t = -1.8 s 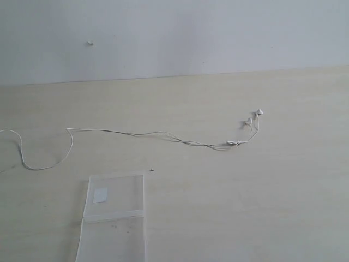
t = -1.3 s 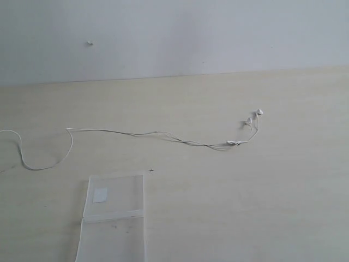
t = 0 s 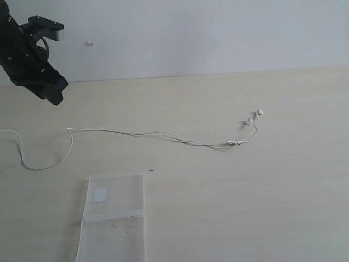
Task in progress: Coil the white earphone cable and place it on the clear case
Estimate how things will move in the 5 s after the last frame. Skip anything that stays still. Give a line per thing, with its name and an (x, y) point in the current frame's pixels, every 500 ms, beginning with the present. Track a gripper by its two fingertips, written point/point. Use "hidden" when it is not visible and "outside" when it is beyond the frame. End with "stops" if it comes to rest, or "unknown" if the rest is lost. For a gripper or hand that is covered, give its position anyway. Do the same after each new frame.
robot's left gripper: (48, 95)/(62, 102) (63, 117)/(78, 124) (61, 125)/(76, 133) (69, 132)/(85, 138) (60, 131)/(75, 140) (74, 123)/(89, 130) (57, 122)/(73, 131) (55, 134)/(71, 143) (59, 137)/(75, 144) (68, 142)/(74, 144) (71, 141)/(72, 141)

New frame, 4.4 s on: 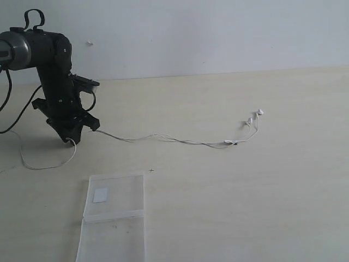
white earphone cable: (133, 140) (133, 140) (131, 132) (103, 112) (74, 93) (51, 107) (32, 145) (21, 160) (28, 136) (29, 117) (51, 96)
robot's left gripper: (66, 141)/(75, 145) (71, 142)/(72, 142) (75, 104)/(76, 104) (40, 31)/(41, 32) outside outside outside outside outside outside outside

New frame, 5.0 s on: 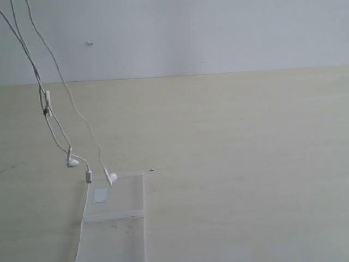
white earphone cable: (51, 96) (29, 157) (46, 130) (52, 119) (38, 140) (49, 128) (33, 150) (53, 141) (68, 105) (97, 96) (92, 69)
robot's right gripper: outside outside (26, 20)/(59, 1) outside outside outside outside outside outside outside outside

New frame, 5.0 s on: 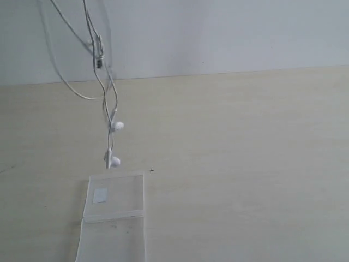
white earphone cable: (92, 69) (86, 79) (60, 85) (78, 104) (71, 109) (64, 115) (64, 119) (62, 126) (62, 133) (63, 128) (59, 130)
robot's left gripper: outside outside outside outside outside outside outside outside outside/(20, 33) outside outside

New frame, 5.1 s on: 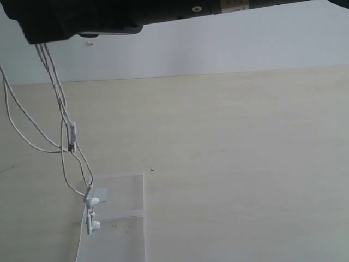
white earphone cable: (58, 131) (56, 128) (53, 125) (54, 124) (52, 120) (51, 114) (57, 113) (63, 112) (66, 111) (66, 109) (66, 107)
robot's left gripper: outside outside outside outside outside outside outside outside outside outside/(1, 41) outside
robot's right gripper: outside outside outside/(29, 19) outside/(29, 62) outside/(28, 65) (16, 81)/(34, 71) (25, 76)/(26, 75) (26, 24)/(27, 23) outside outside outside

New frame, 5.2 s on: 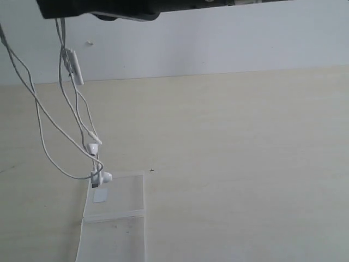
white earphone cable: (67, 106) (68, 101) (70, 96) (67, 96) (62, 93) (62, 97) (61, 91) (62, 89) (68, 83) (52, 95) (61, 90)
robot's left gripper: outside outside/(15, 10) (27, 22)/(35, 38) (32, 10)/(44, 41) (37, 19)/(39, 26) (43, 9)/(48, 22) (47, 4)/(52, 15) (62, 41)/(69, 62) (59, 24)/(73, 48) (65, 44)/(78, 68) (70, 39)/(84, 61)

